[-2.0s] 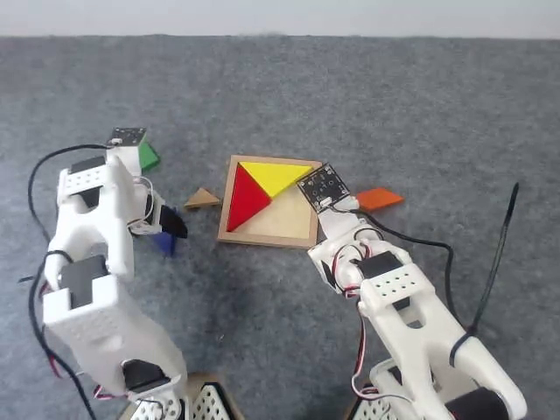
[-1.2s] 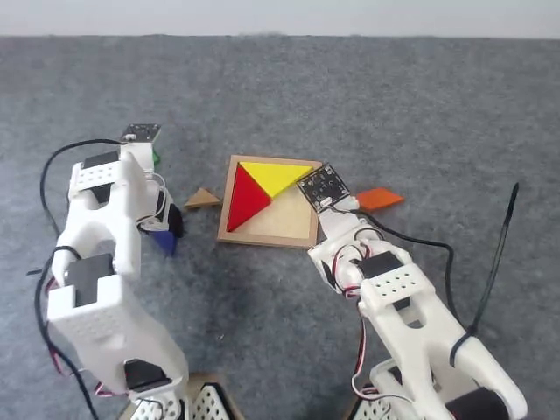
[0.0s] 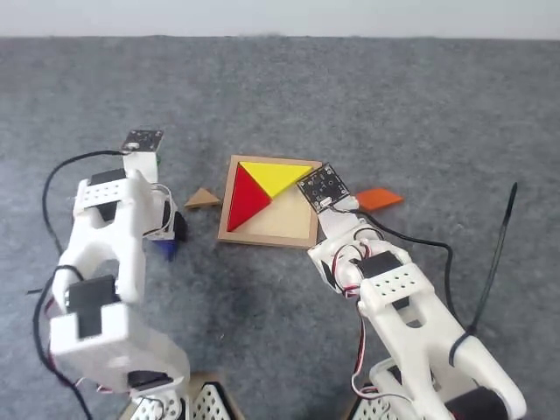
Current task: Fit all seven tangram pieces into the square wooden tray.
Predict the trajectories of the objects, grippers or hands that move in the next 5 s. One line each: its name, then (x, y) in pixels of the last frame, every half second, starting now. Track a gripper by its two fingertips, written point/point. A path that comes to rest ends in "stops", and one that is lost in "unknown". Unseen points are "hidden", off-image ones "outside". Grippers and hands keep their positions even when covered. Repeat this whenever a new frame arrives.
left gripper: (155, 239)/(185, 240) (151, 238)/(185, 239) (152, 237)/(184, 238) (152, 238)/(184, 239) (151, 239)/(183, 239) (150, 239)/(184, 239) (149, 239)/(183, 238) (148, 238)/(178, 235) (145, 230)/(174, 226) (143, 232)/(174, 228) (134, 240)/(173, 235)

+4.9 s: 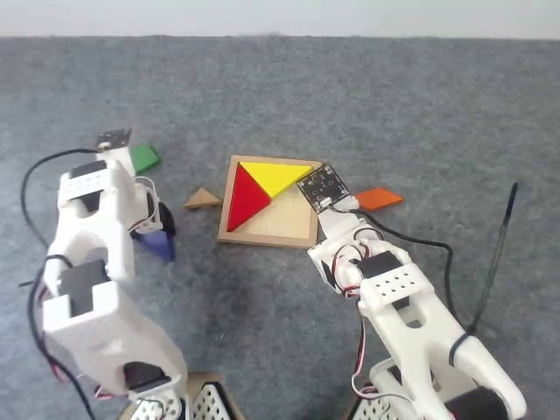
dark blue triangle: (160, 238) (154, 243) (152, 244) (151, 245) (150, 245) (150, 245) (151, 246) (151, 247) stops
left gripper: (135, 237)/(173, 234) (132, 250)/(172, 242) (132, 253)/(170, 244) (131, 254)/(168, 245) (131, 254)/(167, 245) (131, 254)/(166, 245) (130, 255)/(165, 246) (125, 255)/(159, 244) (126, 259)/(160, 247) (130, 266)/(166, 253) (133, 265)/(166, 252)

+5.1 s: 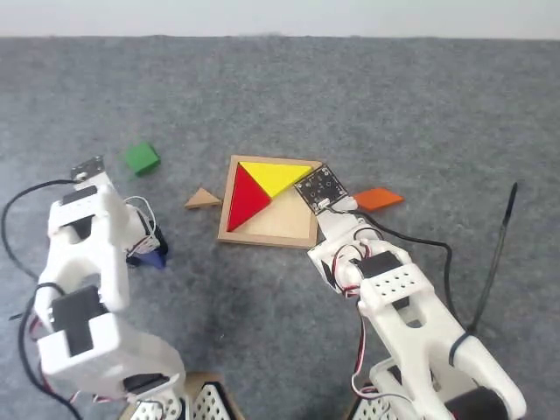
dark blue triangle: (149, 250) (147, 249) (147, 249) (147, 249) (147, 249) (148, 249) (148, 249) (151, 244) (158, 241) (179, 245) (192, 240)
left gripper: (134, 264)/(166, 252) (131, 262)/(165, 251) (119, 254)/(165, 240) (125, 259)/(164, 249) (127, 257)/(165, 249) (129, 256)/(164, 249) (129, 255)/(162, 249) (134, 246)/(163, 239) (144, 240)/(169, 234) (169, 245)/(191, 243) (181, 240)/(204, 239)

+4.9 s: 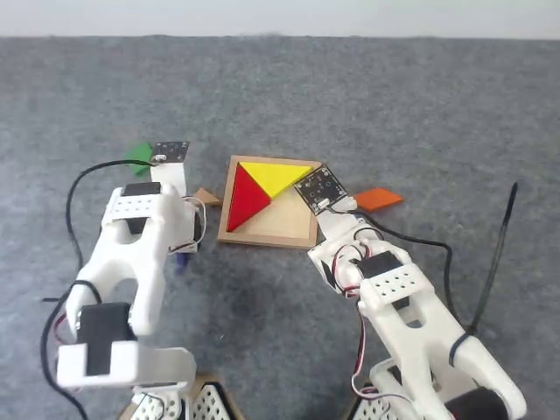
dark blue triangle: (182, 247) (231, 214) (257, 214) (282, 213) (294, 213) (296, 215) (298, 216) (297, 217) (295, 220) stops
left gripper: (172, 246)/(195, 244) (218, 215)/(242, 220) (244, 212)/(267, 219) (270, 209)/(293, 219) (281, 209)/(308, 225) (282, 212)/(315, 236) (271, 211)/(308, 240) (183, 196)/(209, 201) (130, 187)/(149, 178) stops
right gripper: (331, 257)/(341, 251) (343, 250)/(353, 245) (346, 249)/(356, 244) (349, 248)/(359, 243) (353, 246)/(363, 241) (357, 244)/(368, 239) (359, 239)/(370, 235) (332, 237)/(342, 233) (315, 237)/(325, 231) (311, 230)/(321, 225) (301, 221)/(311, 216)

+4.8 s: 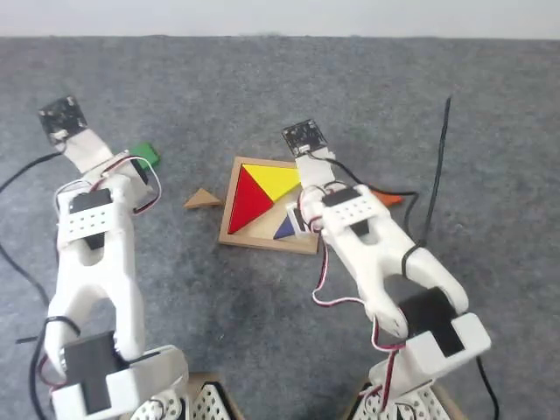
left gripper: (130, 188)/(149, 179) (131, 189)/(149, 180) (132, 189)/(150, 180) (132, 189)/(150, 180) (132, 189)/(150, 180) (136, 190)/(155, 182) (147, 197)/(166, 190) (150, 201)/(168, 195) (148, 190)/(166, 183) (152, 191)/(170, 185) (155, 194)/(174, 189)
right gripper: (307, 222)/(317, 218) (292, 218)/(301, 213) (287, 213)/(296, 208) (284, 208)/(294, 203) (288, 214)/(297, 209) (304, 197)/(314, 193) (336, 222)/(346, 218) (344, 230)/(354, 226) (336, 239)/(347, 235) (352, 226)/(364, 225) (355, 215)/(375, 210)

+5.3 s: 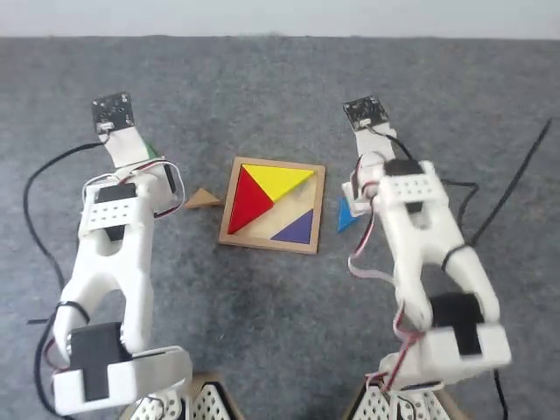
orange parallelogram: hidden (374, 199) (374, 198) (371, 192) (374, 175) (331, 185) (314, 188) (312, 194) (307, 196) (301, 198) (298, 200)
right gripper: (359, 205)/(383, 194) (369, 210)/(382, 182) (372, 213)/(376, 185) (370, 204)/(375, 182) (367, 185)/(380, 166) (321, 189)/(341, 180) (303, 189)/(326, 186) (300, 195)/(324, 193) (296, 197)/(319, 194) (285, 200)/(307, 195) (271, 207)/(293, 201)

